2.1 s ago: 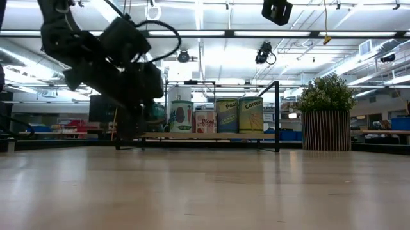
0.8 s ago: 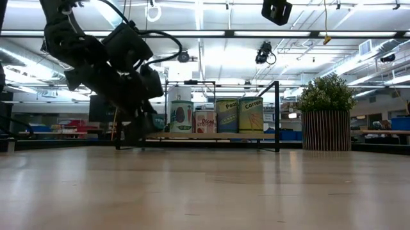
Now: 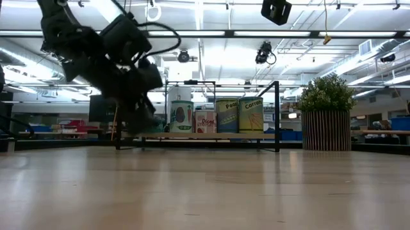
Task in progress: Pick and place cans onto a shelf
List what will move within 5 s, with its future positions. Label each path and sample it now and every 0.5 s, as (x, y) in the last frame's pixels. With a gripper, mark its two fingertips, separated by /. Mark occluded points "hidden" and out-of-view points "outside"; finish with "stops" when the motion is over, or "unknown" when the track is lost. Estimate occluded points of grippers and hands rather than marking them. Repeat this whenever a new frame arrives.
robot's left gripper: (154, 110)/(158, 124) (156, 110)/(157, 119) (151, 107)/(148, 117) (157, 100)/(156, 110) (155, 99)/(155, 105) (146, 93)/(147, 94) (151, 105)/(155, 107) (157, 115)/(158, 119) (153, 121)/(152, 124) stops
robot's right gripper: outside outside outside outside outside outside/(285, 22) outside/(291, 15) outside/(289, 11) outside/(288, 11) outside/(287, 9) outside/(287, 7)

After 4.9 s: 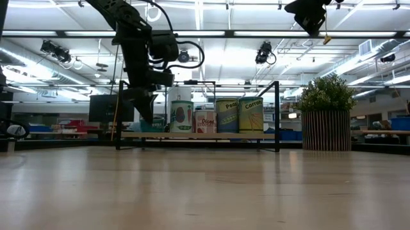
robot's left gripper: (150, 122)/(150, 122) (145, 124)/(145, 124) (141, 123)/(141, 123) (142, 118)/(140, 119) (144, 115)/(137, 119) (150, 114)/(145, 118) (151, 110)/(146, 114) (157, 69)/(152, 66) (133, 69)/(127, 64) (120, 59)/(113, 52) (112, 64)/(105, 57)
robot's right gripper: outside/(287, 8) outside/(285, 3) outside outside outside outside outside outside/(284, 1) outside/(284, 20) (307, 6)/(296, 28) outside/(305, 20)

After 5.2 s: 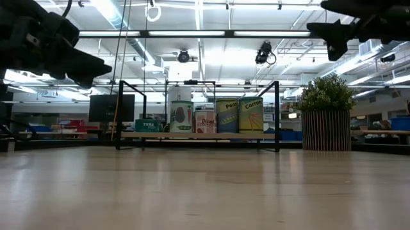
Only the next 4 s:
robot's left gripper: (111, 70)/(104, 64) (113, 71)/(106, 67) (116, 53)/(113, 51) (111, 53)/(110, 53) (110, 62)/(109, 61) stops
robot's right gripper: (321, 4)/(307, 25) (316, 36)/(305, 52) (302, 51)/(301, 64) stops

